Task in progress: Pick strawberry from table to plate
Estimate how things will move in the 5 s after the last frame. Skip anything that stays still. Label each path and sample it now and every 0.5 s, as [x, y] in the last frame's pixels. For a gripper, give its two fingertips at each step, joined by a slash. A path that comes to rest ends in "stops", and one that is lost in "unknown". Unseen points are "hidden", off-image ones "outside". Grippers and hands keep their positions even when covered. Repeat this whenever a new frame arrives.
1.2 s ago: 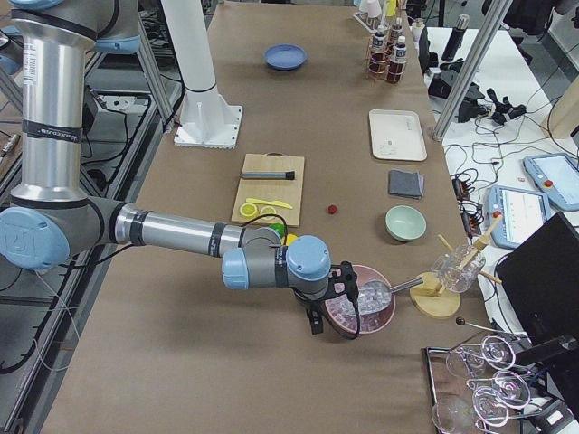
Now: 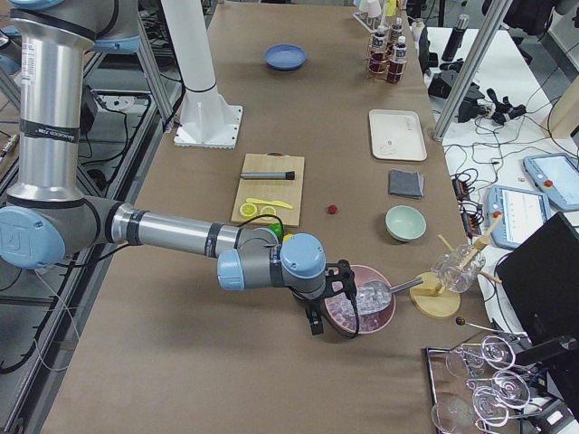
blue plate: [285, 57] [285, 57] [285, 57] [285, 57] [285, 57] [289, 60] [293, 63] [297, 72] [303, 91] [308, 110] [311, 126]
right gripper: [318, 334]/[316, 328] [317, 334]/[315, 329] [320, 325]/[318, 320] [328, 298]/[326, 292] [336, 272]/[334, 267] [342, 263]/[340, 258] [347, 253]/[346, 248] [350, 244]/[348, 239] [346, 234]/[345, 229] [343, 225]/[342, 220] [339, 217]/[339, 212]
left gripper: outside outside outside outside [302, 42]/[302, 38] [300, 46]/[300, 43] [298, 51]/[298, 48] [298, 59]/[298, 57] [301, 78]/[301, 75] [304, 96]/[304, 93] [306, 110]/[306, 107]

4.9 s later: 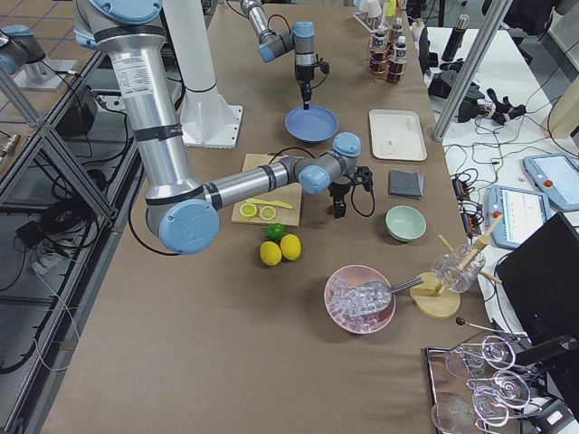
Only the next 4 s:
small red strawberry: [332, 209] [332, 209] [329, 201] [320, 177] [311, 153] [305, 136] hidden hidden [305, 136]
blue plate: [311, 124] [309, 131] [308, 137] stops
right gripper: [340, 218]/[339, 212] [335, 216]/[339, 211] [328, 206]/[335, 202] [320, 181]/[324, 177] [312, 156]/[313, 152] [309, 142]/[309, 137] [320, 154]/[320, 150] [333, 189]/[332, 185] [346, 250]/[344, 246]
left gripper: [307, 109]/[307, 107] [305, 113]/[305, 109] [306, 110]/[306, 106] [314, 97]/[314, 93] [323, 83]/[323, 79] [330, 70]/[330, 67] [332, 60]/[332, 56] [330, 43]/[330, 40] [324, 22]/[324, 18]

